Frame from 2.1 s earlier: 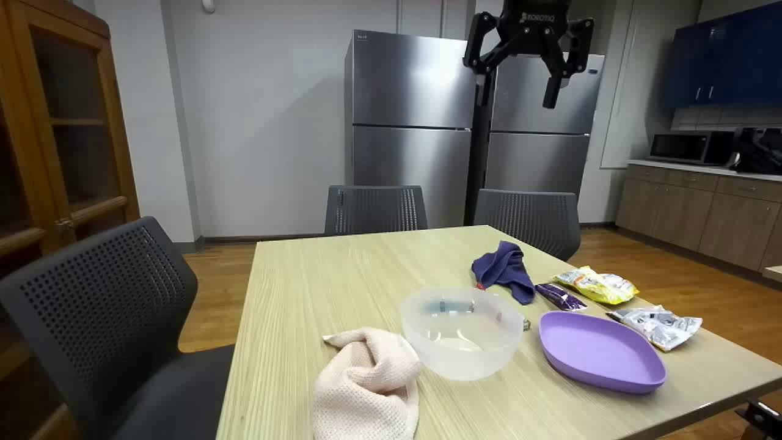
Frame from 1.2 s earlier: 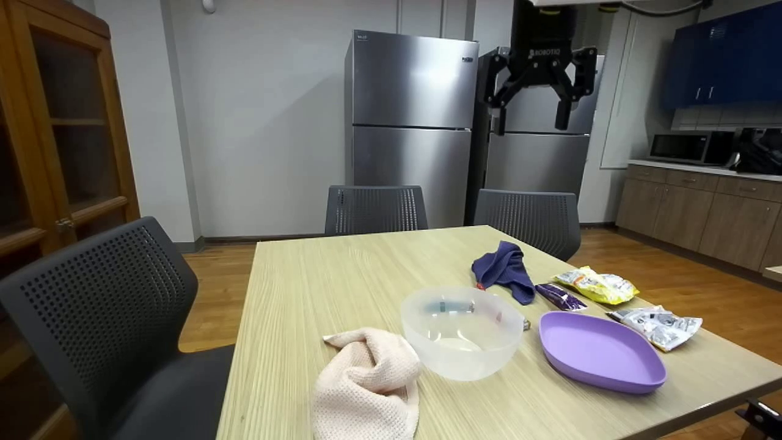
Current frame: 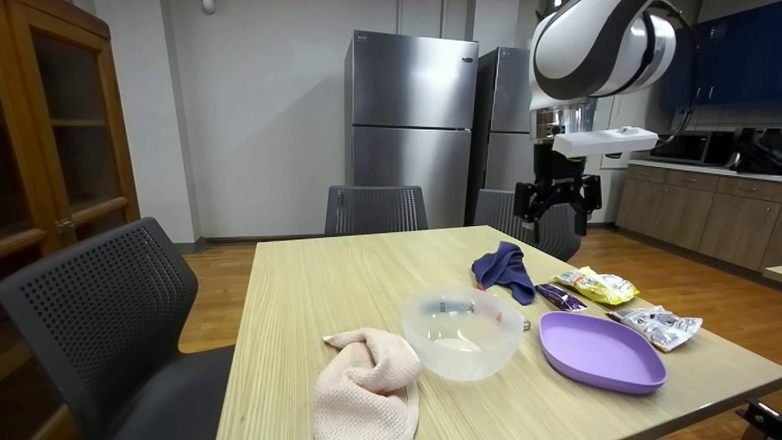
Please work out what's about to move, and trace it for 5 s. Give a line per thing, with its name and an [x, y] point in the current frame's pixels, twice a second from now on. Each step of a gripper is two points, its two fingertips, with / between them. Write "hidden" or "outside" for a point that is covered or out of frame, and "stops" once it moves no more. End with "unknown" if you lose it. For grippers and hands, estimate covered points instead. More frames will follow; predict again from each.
gripper: [577, 233]/[536, 241] [568, 242]/[528, 250] [565, 243]/[526, 250] [551, 256]/[513, 263] [540, 272]/[507, 280] [534, 285]/[503, 293] [529, 295]/[501, 304] [527, 302]/[499, 312] [524, 305]/[498, 314] [516, 311]/[504, 315] [514, 306]/[502, 311]

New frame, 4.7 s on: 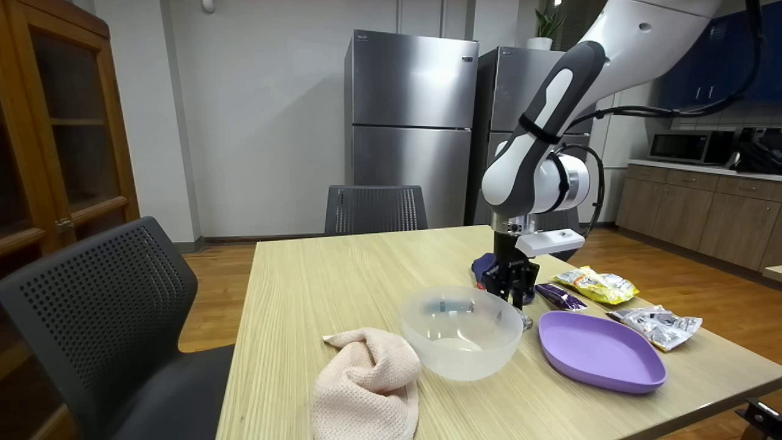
red and silver snack bar: [507, 314] [503, 295] [520, 296] [543, 303] [566, 310] [582, 332] [581, 348] stops
gripper: [516, 311]/[503, 315] [513, 297]/[501, 302] [518, 279]/[505, 282] [541, 288]/[526, 291] [578, 309]/[559, 311] [595, 331]/[576, 333] [601, 330]/[571, 333] [612, 302]/[568, 306] [604, 285]/[562, 288] [591, 291]/[553, 296] [587, 298]/[550, 303]

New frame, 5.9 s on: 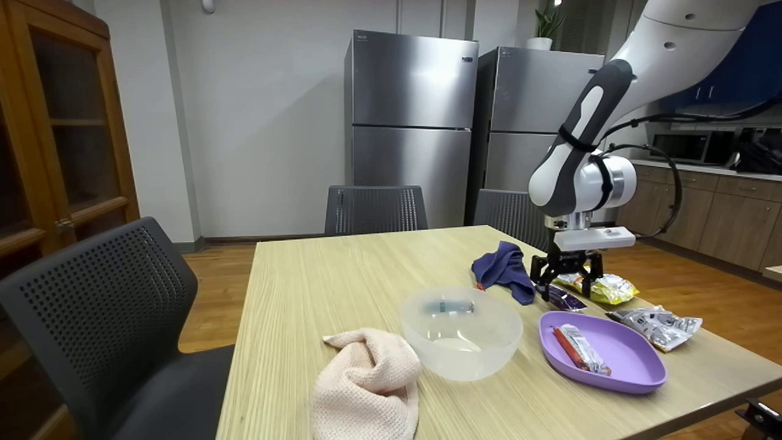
purple snack bar: [560, 297] [561, 297] [560, 293] [565, 274] [582, 280] [606, 299] [626, 321] [628, 331] [620, 334] [616, 347] [616, 354]
gripper: [584, 296]/[548, 300] [576, 304]/[557, 307] [568, 301]/[560, 302] [570, 278]/[562, 280] [587, 279]/[579, 280] [609, 305]/[600, 307] [638, 332]/[628, 334] [644, 343]/[634, 346] [629, 343]/[619, 346] [629, 339]/[601, 344] [637, 305]/[587, 312]

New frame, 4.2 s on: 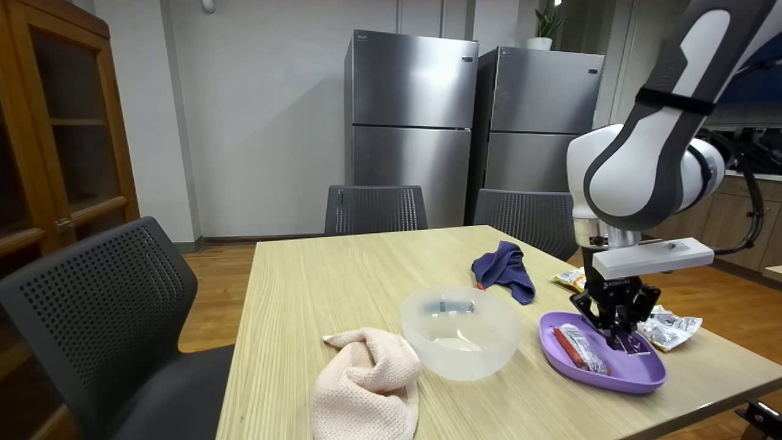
purple snack bar: [616, 335] [616, 354] stops
gripper: [625, 344]/[614, 347] [630, 326]/[592, 333] [647, 300]/[594, 304] [671, 302]/[612, 302] [671, 303]/[611, 303] [672, 305]/[613, 298] [685, 305]/[628, 294] [683, 312]/[630, 299] [693, 317]/[641, 304] [701, 323]/[649, 309] [693, 326]/[661, 317]

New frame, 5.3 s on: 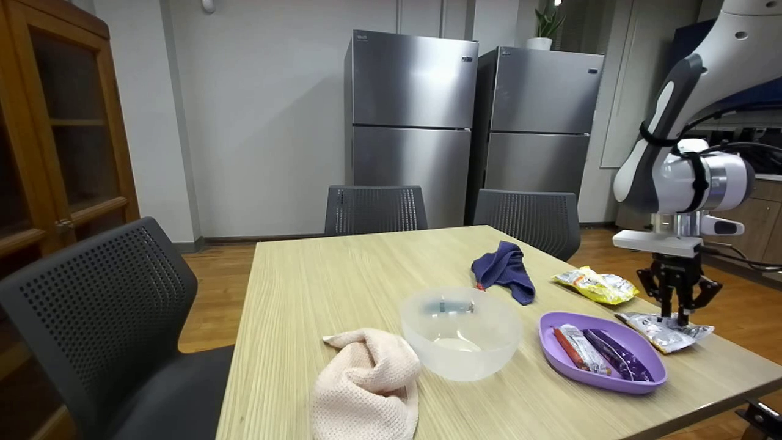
silver snack bag: [665, 331] [672, 333] [655, 314] [636, 293] [617, 273] [580, 264] [543, 255] [515, 264] [500, 277] [493, 297] [487, 311]
gripper: [684, 325]/[668, 320] [680, 322]/[680, 322] [684, 303]/[684, 303] [661, 280]/[660, 280] [622, 263]/[622, 263] [583, 249]/[583, 248] [543, 244]/[543, 244] [512, 252]/[511, 252] [493, 265]/[492, 265] [485, 285]/[485, 285] [479, 297]/[478, 297]

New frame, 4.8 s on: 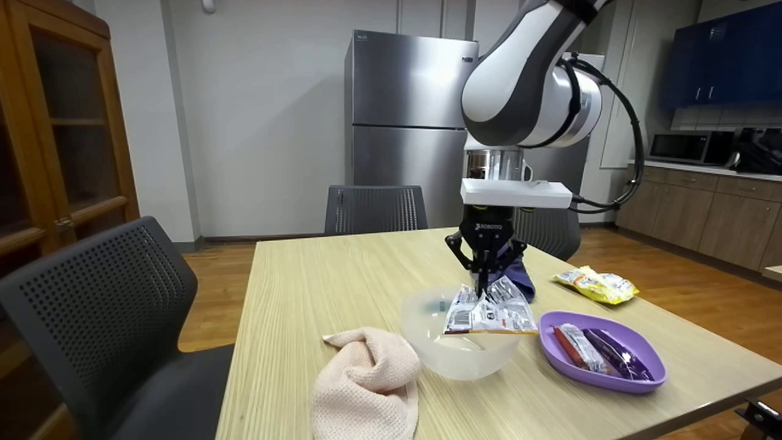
silver snack bag: [490, 309] [484, 314] [486, 334] stops
gripper: [481, 294]/[480, 294] [476, 297]/[474, 297] [489, 291]/[463, 290] [531, 268]/[483, 265] [568, 254]/[521, 248] [586, 252]/[541, 244] [596, 252]/[554, 244] [612, 262]/[570, 255] [619, 280]/[576, 273] [620, 293]/[577, 286] [625, 294]/[583, 287]

